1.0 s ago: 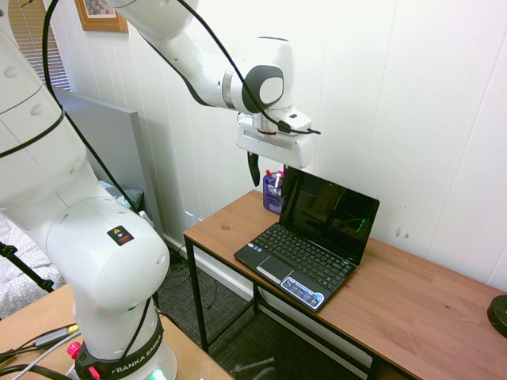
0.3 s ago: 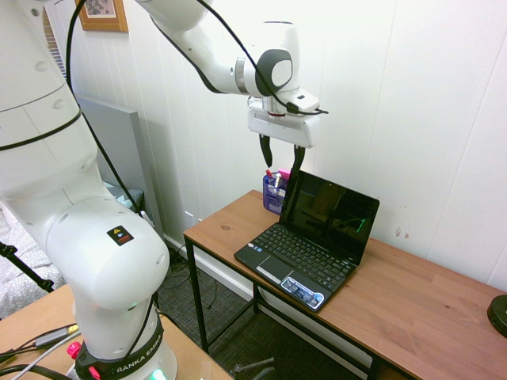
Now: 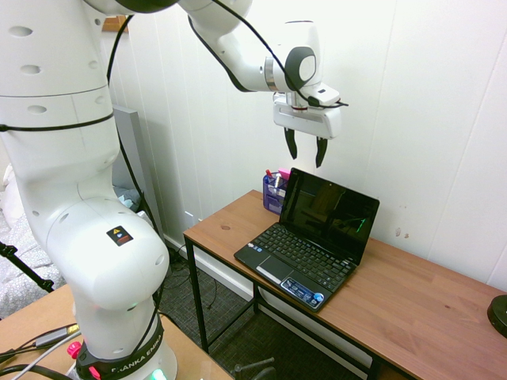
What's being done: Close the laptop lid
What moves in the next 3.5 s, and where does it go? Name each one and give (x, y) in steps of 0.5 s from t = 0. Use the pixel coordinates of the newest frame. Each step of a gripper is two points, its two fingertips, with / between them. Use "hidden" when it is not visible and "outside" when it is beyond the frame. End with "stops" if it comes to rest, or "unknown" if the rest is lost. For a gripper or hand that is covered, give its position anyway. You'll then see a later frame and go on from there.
black laptop: (311, 241) (311, 241) (311, 241) (311, 241) (310, 241) (307, 244) (302, 254) (297, 263)
gripper: (315, 164)/(293, 155) (332, 170)/(312, 162) (341, 181)/(328, 174) (339, 184)/(334, 181) (330, 187)/(330, 187) (319, 194)/(319, 194) (296, 221)/(296, 221) (281, 240)/(281, 240)

